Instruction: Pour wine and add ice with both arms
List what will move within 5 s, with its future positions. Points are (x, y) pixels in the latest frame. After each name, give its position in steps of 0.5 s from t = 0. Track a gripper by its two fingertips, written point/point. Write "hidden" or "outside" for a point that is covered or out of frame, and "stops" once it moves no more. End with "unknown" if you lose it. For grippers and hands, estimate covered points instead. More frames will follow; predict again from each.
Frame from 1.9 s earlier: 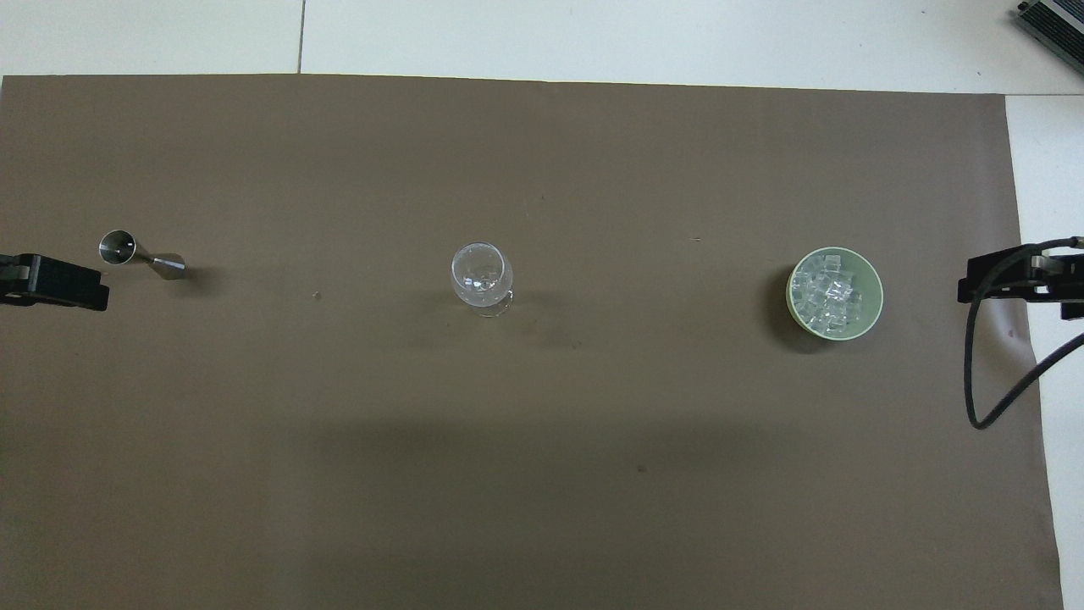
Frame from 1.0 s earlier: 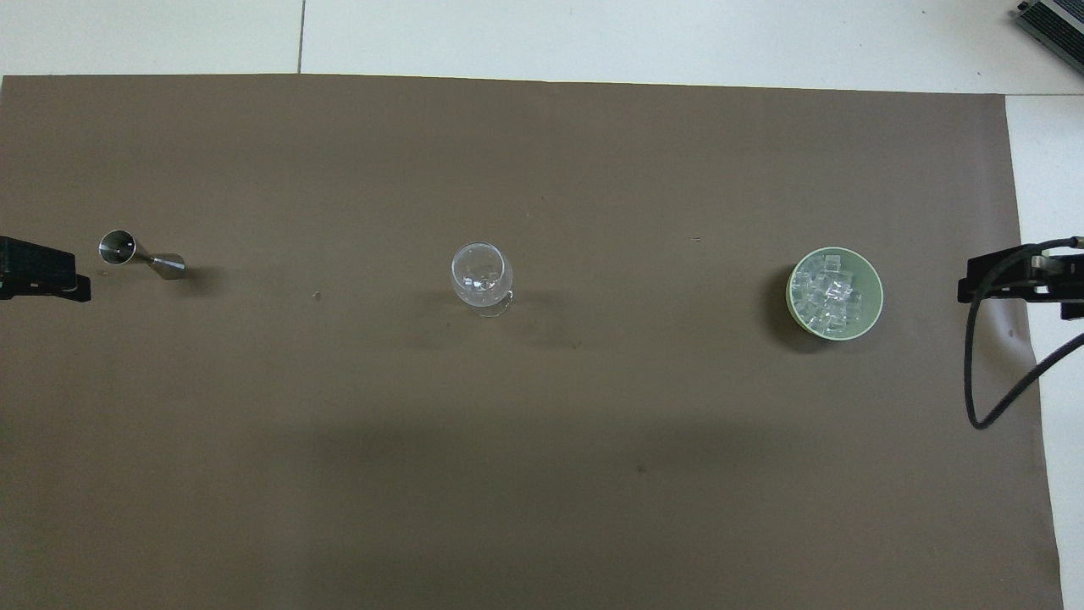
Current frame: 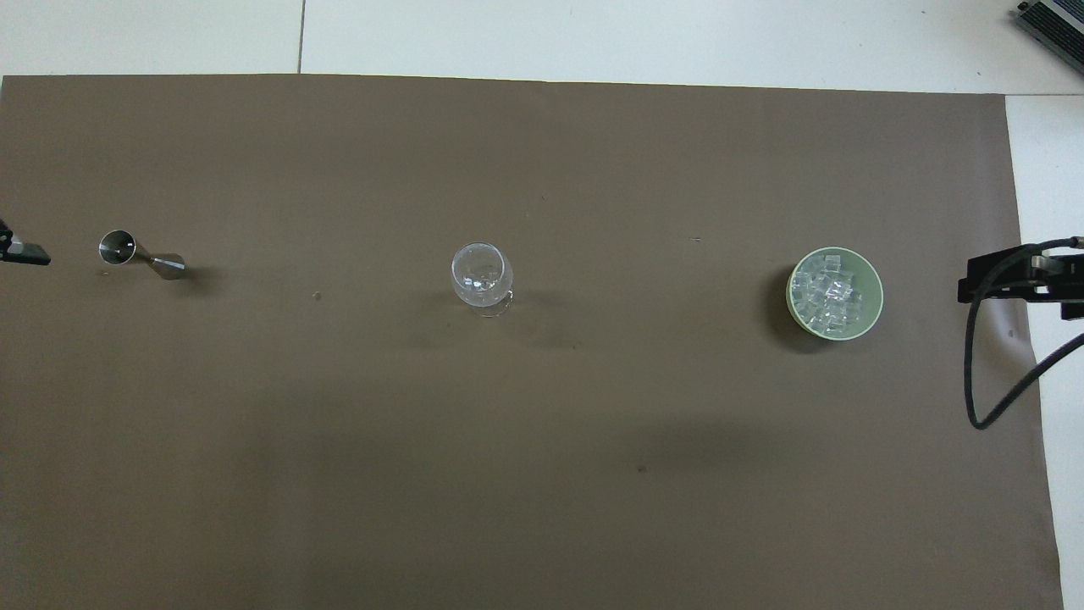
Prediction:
robot's left gripper: (29, 240)/outside outside/(19, 298) outside/(16, 300) outside/(28, 305) outside/(43, 314) (36, 276)/(79, 321) (65, 271)/(108, 310) (78, 266)/(121, 305) (88, 267)/(132, 302) (89, 259)/(135, 291) (98, 256)/(145, 290)

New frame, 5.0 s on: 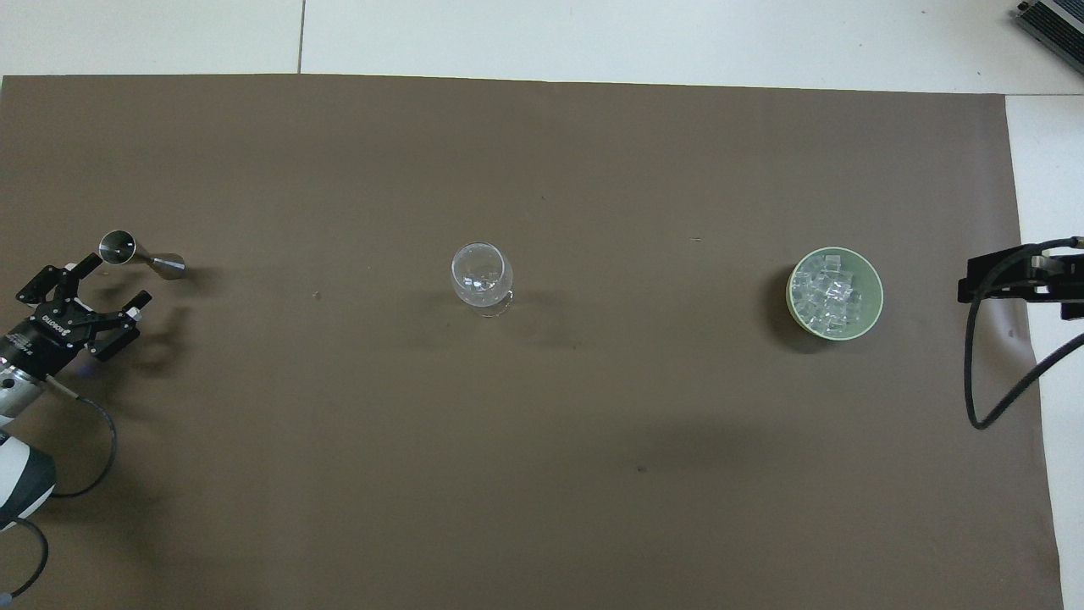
robot's left gripper: (98, 257)/(145, 290) (106, 250)/(153, 282) (116, 252)/(162, 284) (124, 252)/(164, 279) (127, 250)/(165, 274) (130, 249)/(163, 270) (136, 247)/(165, 265) (138, 248)/(164, 263) stops

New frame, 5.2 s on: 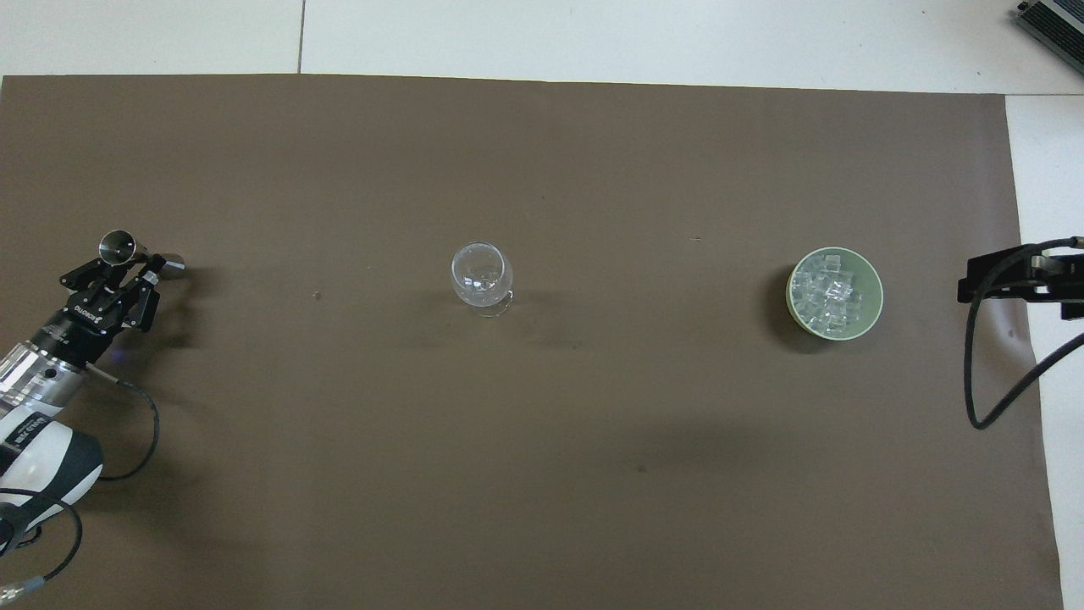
steel jigger: (141, 256) (141, 256) (141, 256) (141, 256) (141, 256) (139, 254) (139, 254) (139, 254) (141, 248) (148, 237) (193, 219)
robot's left gripper: (140, 246)/(159, 257) (142, 246)/(159, 255) (143, 246)/(159, 254) (143, 246)/(159, 254) (143, 246)/(158, 254) (145, 247)/(156, 253) (145, 247)/(156, 253) (145, 247)/(156, 253) (150, 239)/(161, 246) (165, 221)/(177, 229) (219, 201)/(232, 209)

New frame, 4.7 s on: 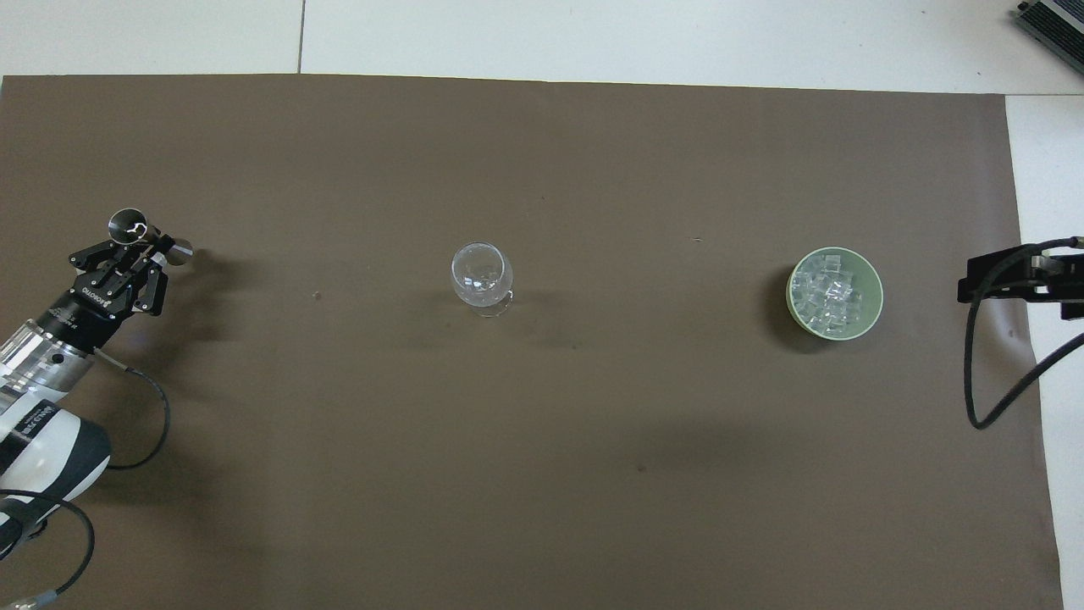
steel jigger: (149, 236) (232, 205) (250, 205) (302, 216) (341, 226) (371, 228) (394, 237) (408, 247) (418, 252) (429, 256) (433, 258)
robot's left gripper: (182, 211)/(194, 219) (247, 198)/(260, 207) (268, 201)/(281, 210) (310, 213)/(323, 223) (344, 222)/(357, 233) (376, 224)/(388, 235) (389, 230)/(401, 242) (408, 241)/(419, 253) (414, 243)/(424, 255) (421, 246)/(431, 259) (426, 245)/(435, 258)

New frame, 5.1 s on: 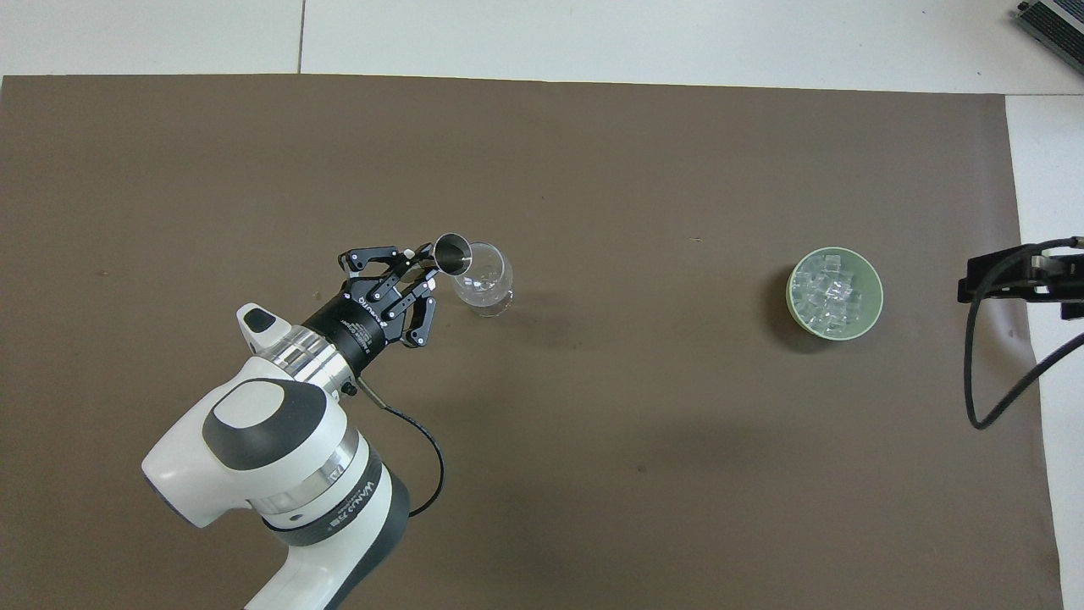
robot's left gripper: (424, 243)/(434, 256) (429, 241)/(438, 254) (428, 236)/(436, 249) (427, 234)/(434, 247) (426, 236)/(433, 250) (423, 236)/(429, 249) (421, 232)/(426, 245) (418, 230)/(423, 243) stops

